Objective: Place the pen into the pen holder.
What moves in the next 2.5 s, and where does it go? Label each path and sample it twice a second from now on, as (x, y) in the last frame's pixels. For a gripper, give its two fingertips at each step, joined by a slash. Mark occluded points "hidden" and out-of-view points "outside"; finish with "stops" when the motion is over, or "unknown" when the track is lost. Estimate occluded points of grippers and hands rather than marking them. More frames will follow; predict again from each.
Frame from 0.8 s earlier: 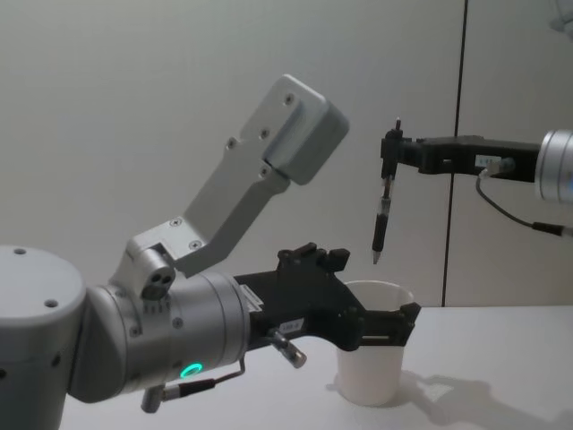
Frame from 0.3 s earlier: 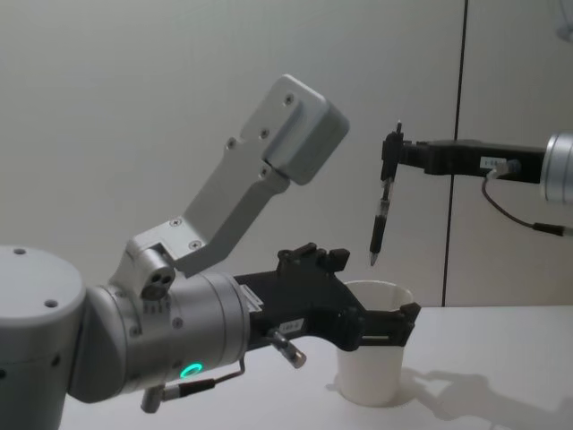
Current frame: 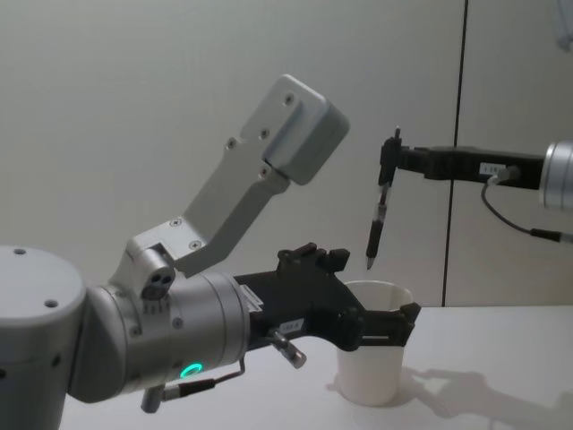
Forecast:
black ballpoint pen: (383, 198) (378, 219) (372, 243) (368, 261) (386, 325) (386, 325)
right gripper: (382, 157)/(389, 154) (377, 177)/(384, 175) (370, 201)/(377, 198) (364, 219)/(372, 217) (355, 225)/(375, 219) (351, 219)/(385, 211)

